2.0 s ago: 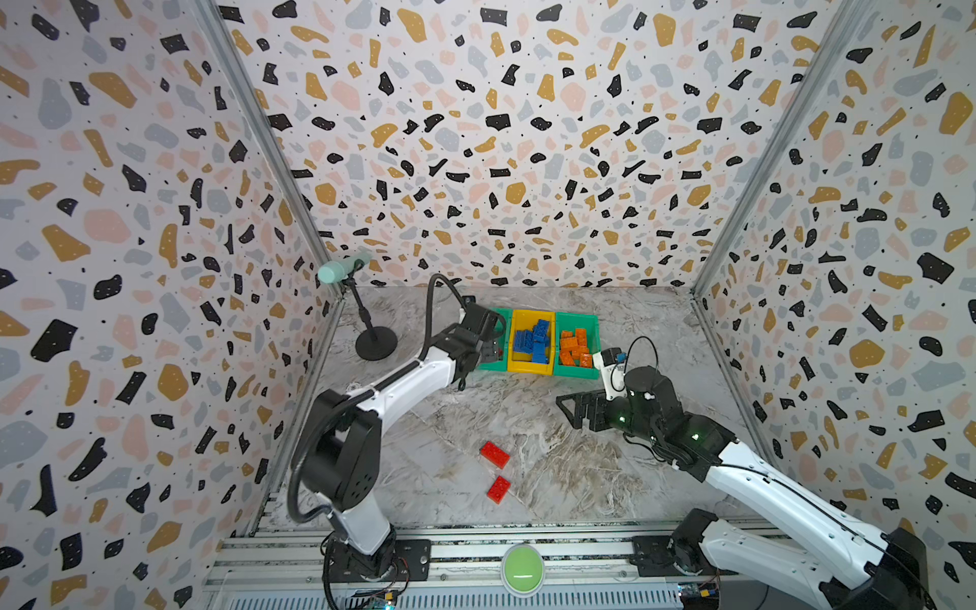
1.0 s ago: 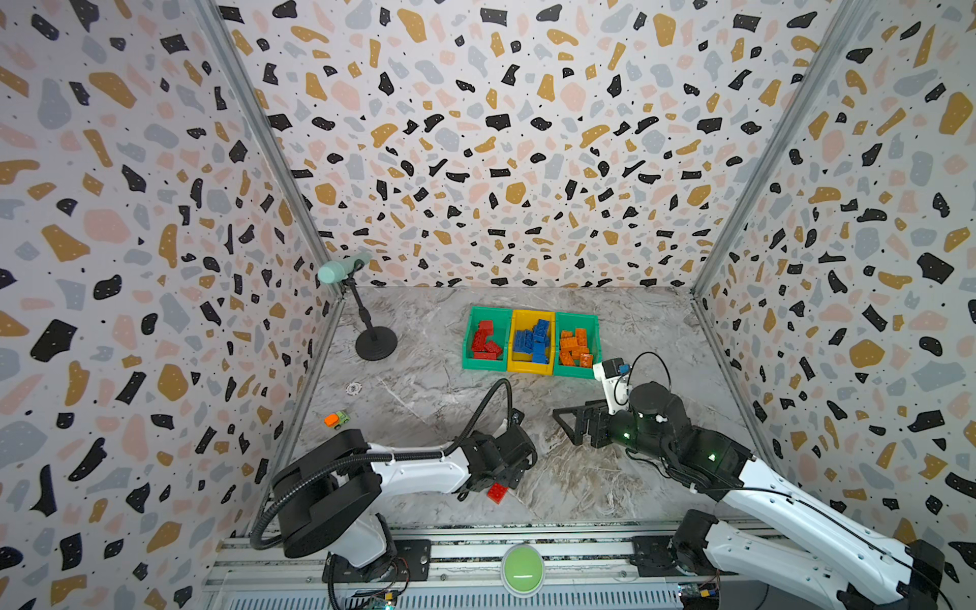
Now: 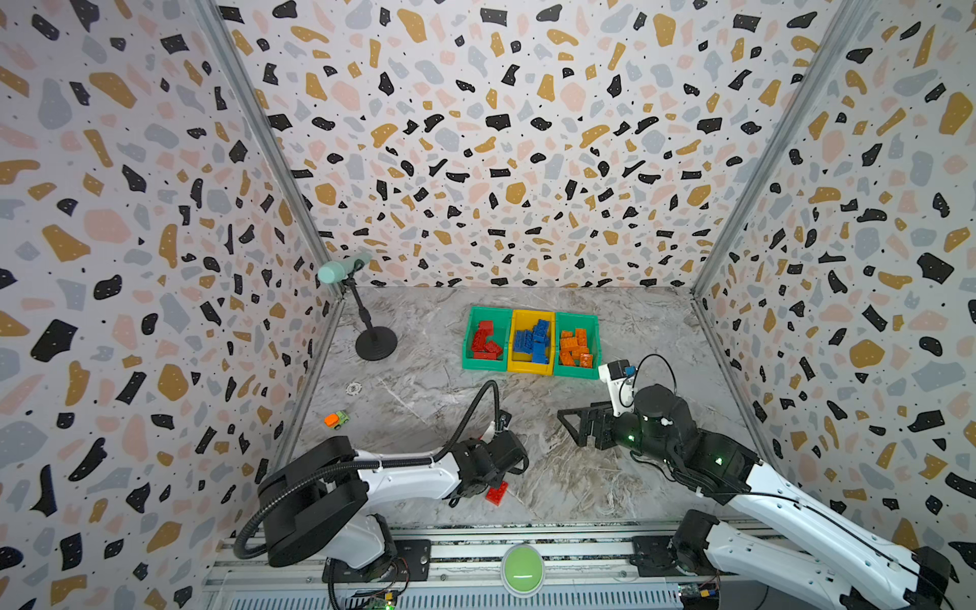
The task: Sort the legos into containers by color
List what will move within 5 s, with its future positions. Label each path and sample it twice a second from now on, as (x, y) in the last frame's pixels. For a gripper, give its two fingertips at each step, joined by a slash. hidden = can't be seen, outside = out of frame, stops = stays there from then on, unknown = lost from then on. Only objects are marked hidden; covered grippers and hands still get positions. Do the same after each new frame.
long red lego brick: hidden hidden hidden hidden (490, 448) (485, 448) (479, 432) (485, 377) (493, 340) hidden (496, 340)
robot's left gripper: (478, 449)/(499, 459) (470, 434)/(502, 440) (469, 445)/(498, 432) (479, 451)/(505, 435) (478, 442)/(496, 432) (472, 439)/(488, 435) (466, 433)/(479, 431) (467, 352)/(479, 349) (475, 327)/(497, 320) (467, 349)/(495, 344) (470, 448)/(499, 456)
robot's right gripper: (558, 414)/(590, 407) (559, 414)/(590, 407) (564, 419)/(594, 410) (583, 414)/(612, 406) (591, 413)/(621, 404) (593, 411)/(623, 403) (590, 411)/(620, 403) (585, 403)/(617, 396) (565, 399)/(597, 392) (569, 393)/(600, 386) (575, 400)/(606, 394)

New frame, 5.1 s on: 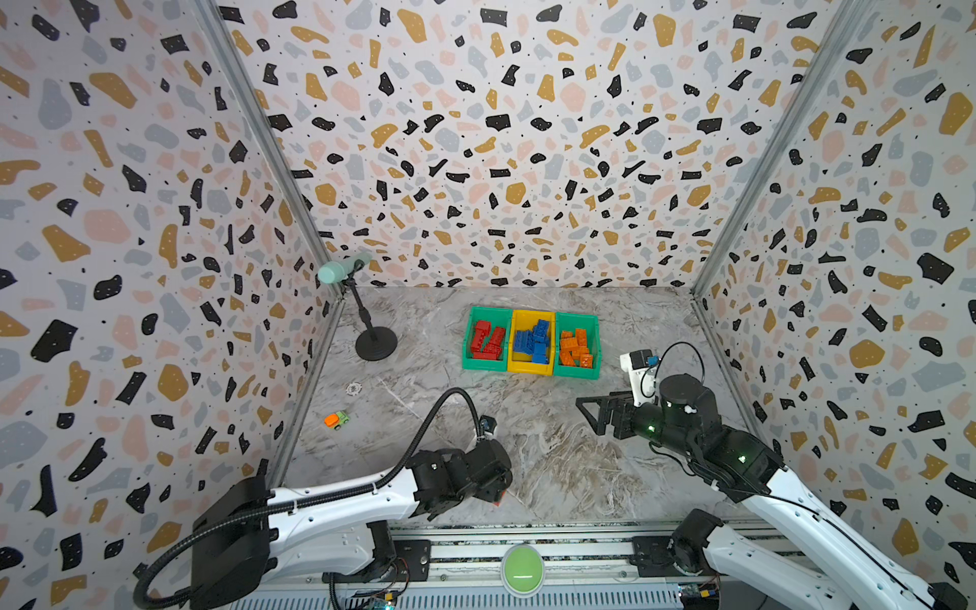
red lego brick: (497, 490) hidden hidden hidden hidden hidden hidden (491, 326) stops
robot's left gripper: (474, 464)/(503, 474) (484, 479)/(511, 492) (481, 486)/(501, 495) (493, 460)/(506, 466) (503, 352)/(515, 355) (484, 315)/(507, 317) (454, 307)/(494, 311) (401, 357)/(442, 355) (367, 372)/(409, 362) (354, 398)/(395, 385) (353, 385)/(395, 371)
robot's right gripper: (577, 401)/(608, 396) (586, 403)/(618, 399) (585, 402)/(617, 398) (588, 403)/(621, 399) (589, 394)/(624, 390) (585, 384)/(620, 382) (598, 360)/(630, 367) (626, 365)/(665, 368) (640, 373)/(679, 377) stops

